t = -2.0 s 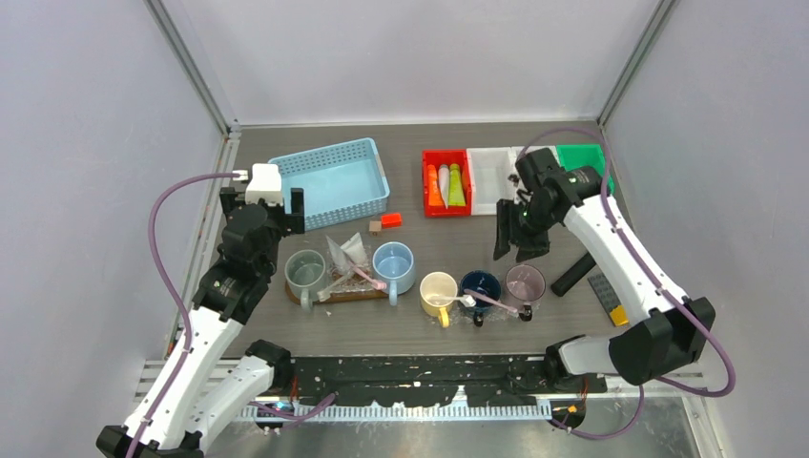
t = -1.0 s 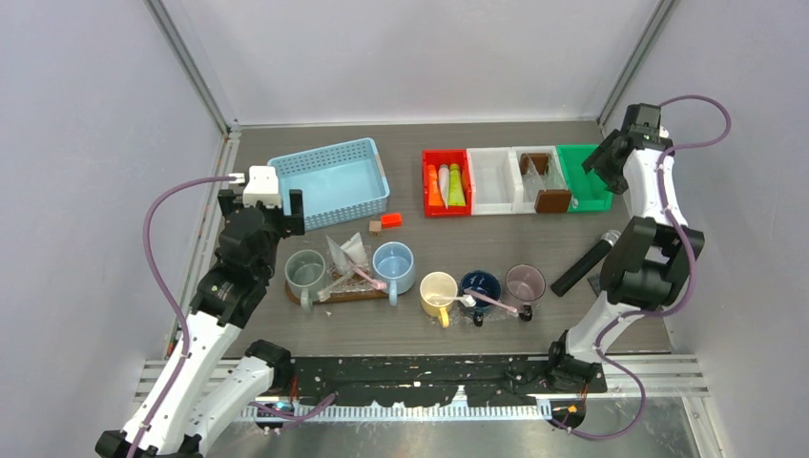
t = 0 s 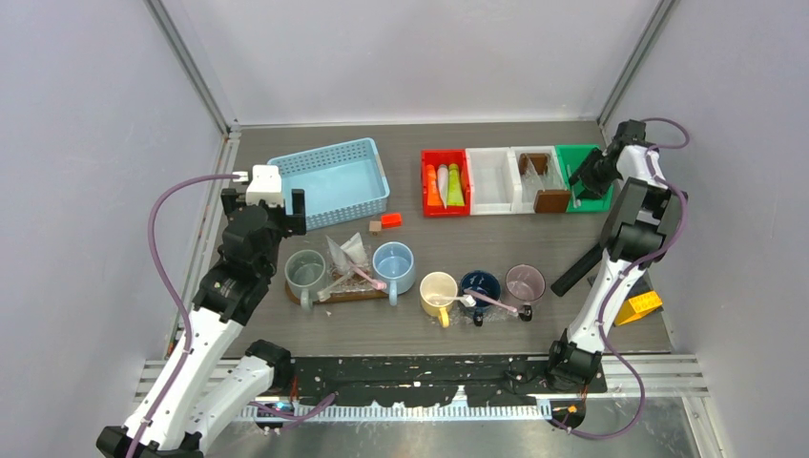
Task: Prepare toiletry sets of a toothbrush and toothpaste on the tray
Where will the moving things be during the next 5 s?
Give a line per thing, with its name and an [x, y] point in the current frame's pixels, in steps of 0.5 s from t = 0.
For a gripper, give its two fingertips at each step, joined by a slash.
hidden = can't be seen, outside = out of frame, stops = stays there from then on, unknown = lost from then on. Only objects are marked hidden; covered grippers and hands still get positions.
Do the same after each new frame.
light blue toothbrush: [574, 192] [580, 191] [594, 177] [576, 199] [557, 222] [540, 250] [534, 286] [530, 293] stops
robot's right gripper: [565, 187]/[577, 196] [573, 197]/[576, 198] [585, 185]/[587, 186] [581, 177]/[584, 179] [550, 213]/[552, 215] [529, 264]/[532, 265] [526, 299]/[529, 301] [524, 309]/[527, 310] [527, 297]/[543, 303] [547, 248]/[577, 256] [556, 178]/[582, 191]

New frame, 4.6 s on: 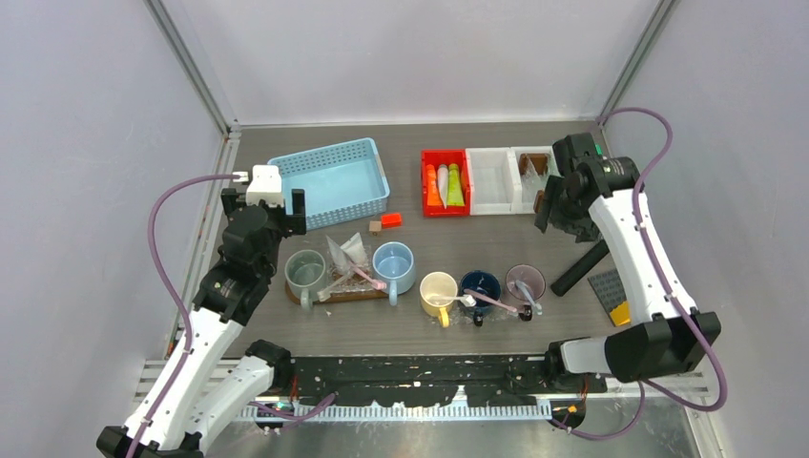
clear holder with brown wooden ends: [544, 182] [544, 182] [544, 182] [544, 182] [540, 180] [546, 155] [497, 164] [452, 173] [442, 171] [435, 169] [432, 167]
robot's left gripper: [250, 200]/[294, 200] [251, 200]/[294, 201] [254, 200]/[297, 201] [254, 200]/[297, 201] [251, 200]/[295, 201] [253, 198]/[297, 199] [292, 168]/[332, 166] [374, 169]/[404, 159] [402, 178]/[427, 165] [415, 168]/[416, 168] [410, 164]/[411, 164]
robot's right gripper: [546, 231]/[577, 240] [563, 173]/[587, 186] [558, 165]/[576, 174] [550, 174]/[564, 180] [553, 178]/[553, 178] [562, 151]/[562, 151] [515, 151]/[515, 151] [466, 167]/[466, 167] [445, 176]/[445, 175] [439, 177]/[443, 174] [424, 163]/[460, 151]

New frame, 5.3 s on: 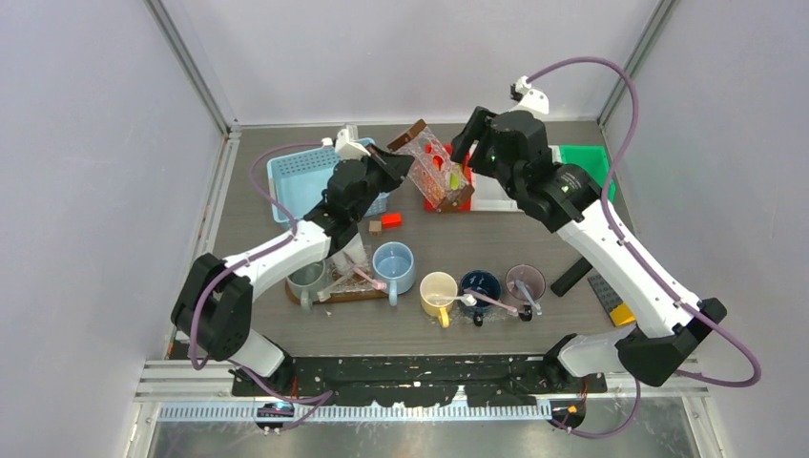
clear holder with brown wooden ends: [431, 166] [433, 159] [435, 156] [461, 155] [484, 183] [487, 228] [484, 248] [487, 251] stops
robot's left gripper: [410, 157]/[411, 156] [414, 144]/[415, 144] [418, 143]/[419, 143] [408, 151]/[430, 153] [365, 143]/[400, 151] [285, 155]/[327, 161] [265, 170]/[308, 174] stops
robot's right gripper: [453, 143]/[482, 152] [449, 159]/[462, 171] [451, 158]/[454, 161] [476, 156]/[478, 159] [501, 177]/[506, 179] [493, 224]/[497, 224] [489, 243]/[493, 243] [491, 247]/[495, 247] [488, 247]/[500, 247] [491, 247]/[495, 247] [489, 249]/[493, 248]

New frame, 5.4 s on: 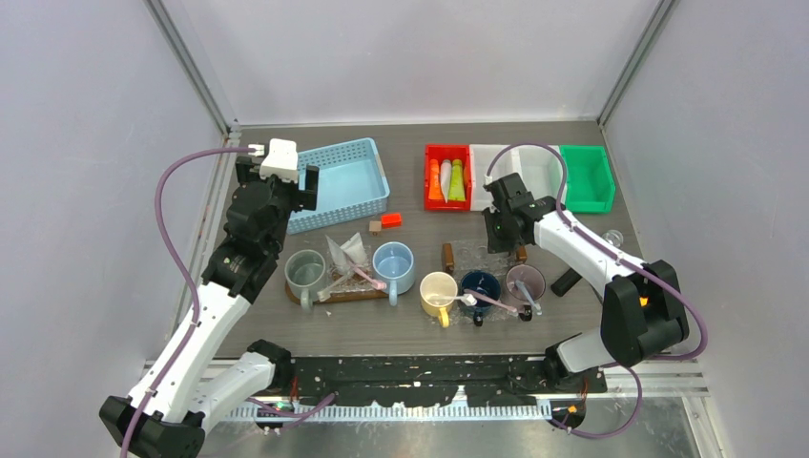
white toothpaste tube: [445, 180] [445, 180] [445, 180] hidden hidden hidden hidden [499, 228] [510, 238] [510, 244] [507, 245]
robot's right gripper: [492, 251]/[495, 250] [486, 234]/[501, 232] [448, 190]/[466, 185] [439, 194]/[453, 189] [446, 189]/[447, 188] [447, 179]/[447, 179] [473, 202]/[473, 202] [506, 230]/[506, 230] [516, 240]/[516, 240] stops

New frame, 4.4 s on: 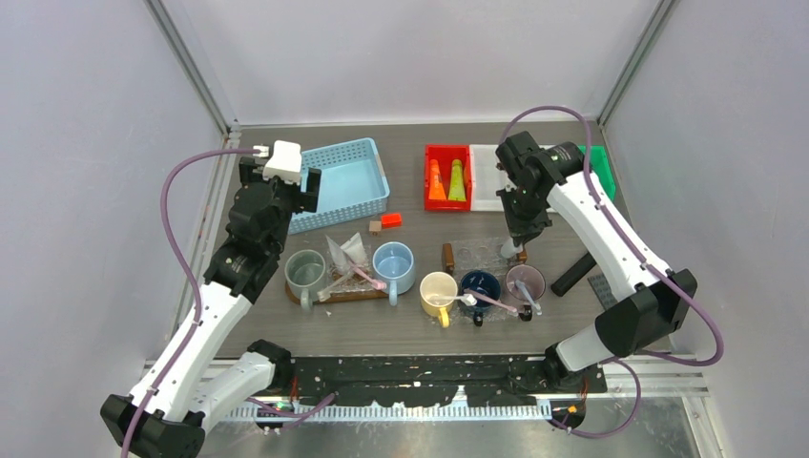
robot's right gripper: [519, 244]/[519, 244] [514, 242]/[514, 242] [510, 245]/[514, 244] [505, 246]/[521, 243] [504, 219]/[528, 217] [464, 183]/[486, 177] [440, 183]/[457, 181] [434, 185]/[450, 184] [432, 183]/[448, 181] [440, 187]/[441, 187] [443, 191]/[443, 191]

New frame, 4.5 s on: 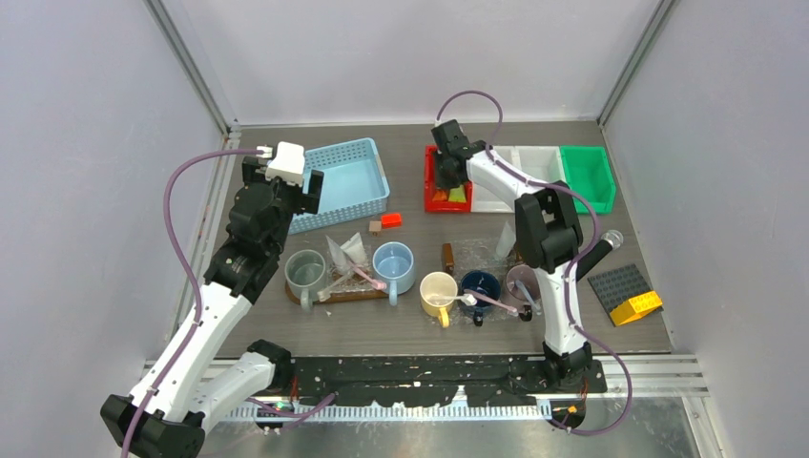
orange toothpaste tube: [439, 181] [431, 175] [423, 170] [414, 165] [398, 175] [386, 182] [376, 189] [370, 185] stops
robot's left gripper: [270, 168]/[311, 176] [273, 168]/[314, 176] [305, 159]/[343, 163] [362, 154]/[388, 145] [378, 151]/[394, 135] [375, 148]/[379, 141] [351, 165]/[355, 156] [338, 163]/[341, 153] [342, 165]/[345, 154] [345, 164]/[348, 153] [349, 166]/[352, 155]
robot's right gripper: [441, 188]/[441, 188] [444, 189]/[444, 189] [439, 178]/[439, 178] [419, 174]/[419, 174] [401, 178]/[401, 178] [397, 183]/[401, 181] [403, 200]/[415, 186] [399, 197]/[409, 173] [383, 208]/[386, 188] [381, 192]/[383, 182] [387, 190]/[388, 190]

